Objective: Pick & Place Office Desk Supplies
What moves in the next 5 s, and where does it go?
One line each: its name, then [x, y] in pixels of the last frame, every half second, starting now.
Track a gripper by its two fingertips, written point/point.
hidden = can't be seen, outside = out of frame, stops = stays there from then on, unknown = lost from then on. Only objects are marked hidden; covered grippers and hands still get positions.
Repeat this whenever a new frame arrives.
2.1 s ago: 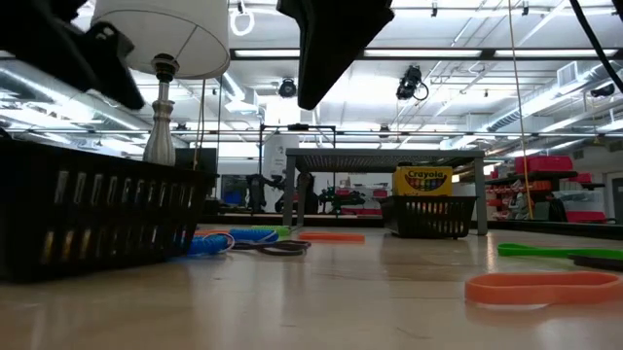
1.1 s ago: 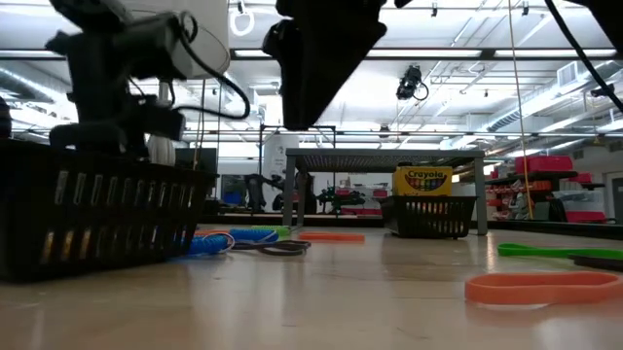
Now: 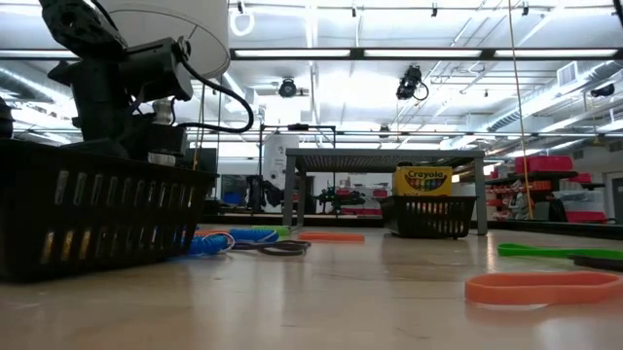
robot's left gripper: [134, 235]/[131, 236] [130, 240]/[130, 240] [173, 211]/[173, 211] [176, 212]/[170, 213] [173, 240]/[167, 243] [192, 173]/[191, 173] [106, 121]/[102, 118] [75, 166]/[20, 144] [142, 169]/[77, 141] [242, 183]/[224, 176] [258, 227]/[236, 232]
robot's right gripper: outside outside outside outside outside outside outside/[428, 6] outside/[428, 6] outside/[428, 6] outside/[428, 10] outside/[426, 20]

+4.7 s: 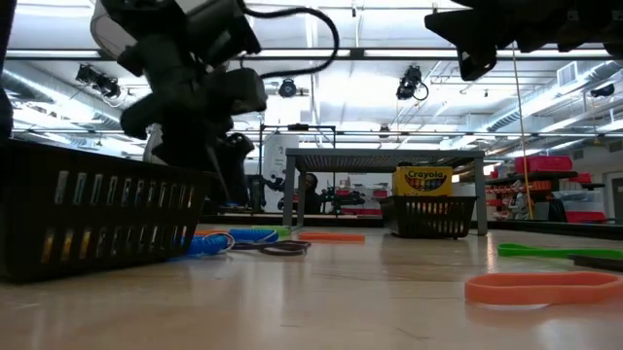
blue coil keychain: [253, 235] [254, 218] [255, 201] [228, 86] [123, 136] [95, 199] [95, 242] stops
robot's left gripper: [246, 204]/[225, 202] [257, 238]/[239, 245] [260, 207]/[260, 208] [229, 28]/[228, 26] [89, 123]/[86, 121] [61, 194]/[19, 177] [115, 155]/[45, 123] [171, 78]/[145, 51] [121, 170]/[115, 159] [84, 220]/[76, 223] [84, 236]/[74, 242]

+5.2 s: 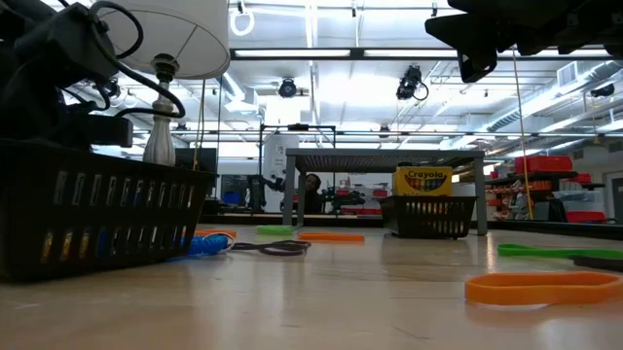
green coil keychain: [274, 230] [274, 230] [274, 230] [274, 230] [274, 230] [274, 230] [274, 230] [274, 230] [276, 230] [276, 221] [279, 114]
robot's left gripper: [81, 239]/[80, 240] [136, 188]/[135, 189] [146, 110]/[144, 108] [40, 161]/[34, 159] [46, 192]/outside [98, 139]/outside [261, 108]/[246, 82] [270, 195]/[264, 197] [278, 228]/[267, 237] [269, 233]/[268, 234] [288, 125]/[288, 124]
robot's right gripper: outside/[427, 24] outside/[427, 25] outside/[427, 25] outside/[427, 25] outside/[427, 25] outside/[427, 25] outside/[427, 25] [449, 3]/[427, 28] [451, 12]/[428, 36] stops

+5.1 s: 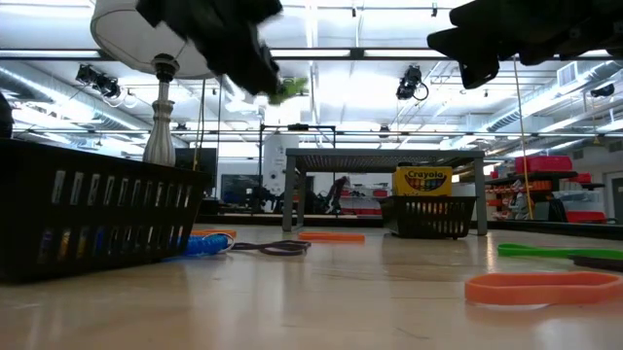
blue coil keychain: [92, 242] [92, 242] [92, 242] [92, 242] [92, 242] [92, 242] [80, 239] [69, 235] [64, 234] [54, 234] [44, 233]
green coil keychain: [279, 88] hidden hidden [37, 131] hidden hidden hidden hidden hidden hidden hidden
black plastic basket: [93, 212] [93, 212] [93, 212] [93, 212] [93, 212] [93, 212] [82, 211] [71, 210] [67, 210] [62, 209] [56, 209]
robot's left gripper: [283, 94]/[282, 93] outside outside outside [35, 192]/outside [71, 187]/[5, 163] [36, 202]/[35, 202] [13, 203]/[12, 203] [134, 74]/[124, 69] [219, 158]/[177, 140] [205, 250]/[164, 257]
robot's right gripper: [451, 16]/[429, 39] [452, 18]/[429, 40] [452, 19]/[430, 42] [452, 19]/[430, 42] [452, 19]/[430, 42] [452, 19]/[430, 42] [451, 20]/[429, 43] [450, 20]/[429, 43] [450, 35]/[429, 55] [448, 49]/[429, 66] [449, 56]/[430, 71]

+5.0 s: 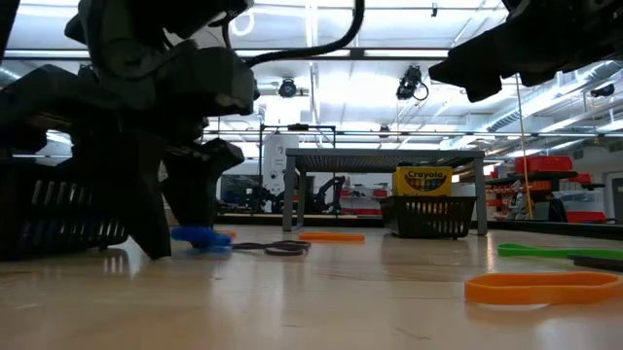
blue coil keychain: [200, 237] [208, 243] [220, 151] [106, 99] [68, 155] [29, 210] [29, 220] [29, 228] stops
robot's left gripper: [205, 250]/[164, 257] [210, 250]/[204, 254] [232, 128]/[231, 128] [118, 82]/[117, 81] outside [13, 183]/outside [140, 68]/[84, 30] [177, 50]/[135, 11] [198, 46]/[170, 15] stops
robot's right gripper: [449, 56]/[430, 71] [449, 58]/[430, 73] [449, 58]/[430, 74] [449, 60]/[430, 76] [449, 60]/[430, 76] [449, 60]/[430, 76] [448, 79]/[428, 95] [523, 101]/[482, 125] outside/[562, 254] [620, 275]/[573, 267] [606, 241]/[550, 238]

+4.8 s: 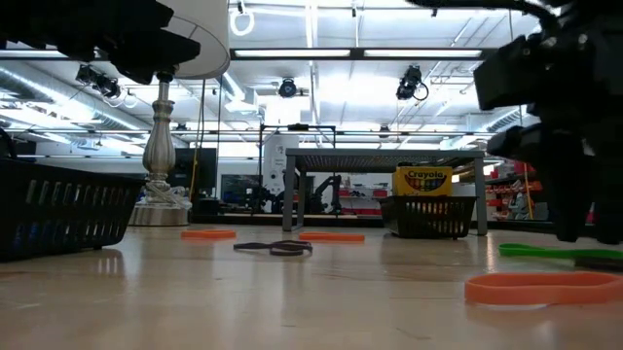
green rubber band: [564, 252] [564, 252] [571, 240] [576, 230] hidden hidden hidden hidden hidden hidden hidden
robot's left gripper: [199, 48]/[171, 17] [199, 50]/[170, 20] [198, 54]/[169, 25] [198, 55]/[169, 27] [198, 55]/[169, 27] [198, 55]/[169, 27] [199, 57]/[173, 31] stops
robot's right gripper: [616, 249]/[573, 245] [553, 246]/[511, 242] [532, 277]/[513, 270] [561, 202]/[561, 202] outside outside outside outside outside outside/[617, 153] outside

